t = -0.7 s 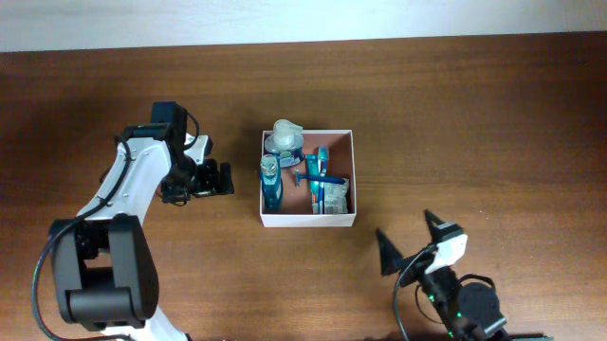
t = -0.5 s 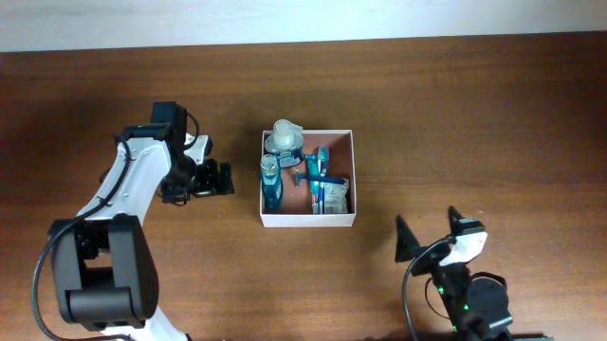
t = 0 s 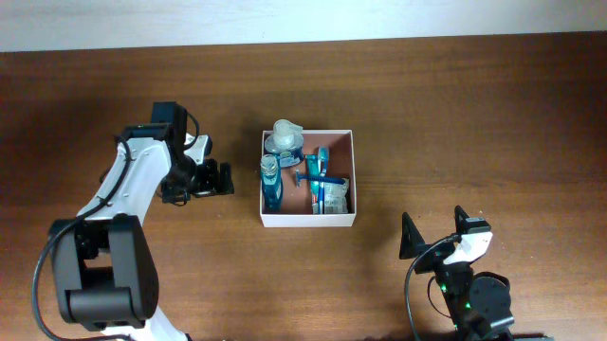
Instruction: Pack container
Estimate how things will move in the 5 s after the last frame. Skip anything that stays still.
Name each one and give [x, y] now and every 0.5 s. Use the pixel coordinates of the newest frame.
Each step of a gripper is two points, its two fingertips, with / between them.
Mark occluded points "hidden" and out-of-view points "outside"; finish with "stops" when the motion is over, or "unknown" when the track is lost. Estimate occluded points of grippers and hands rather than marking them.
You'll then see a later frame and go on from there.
robot's left gripper: [191, 198]/[232, 192] [191, 198]/[232, 192] [163, 164]/[214, 163] [117, 214]/[186, 221] [144, 272]/[204, 278] [160, 238]/[214, 244] [160, 208]/[215, 217] [160, 214]/[212, 217] stops

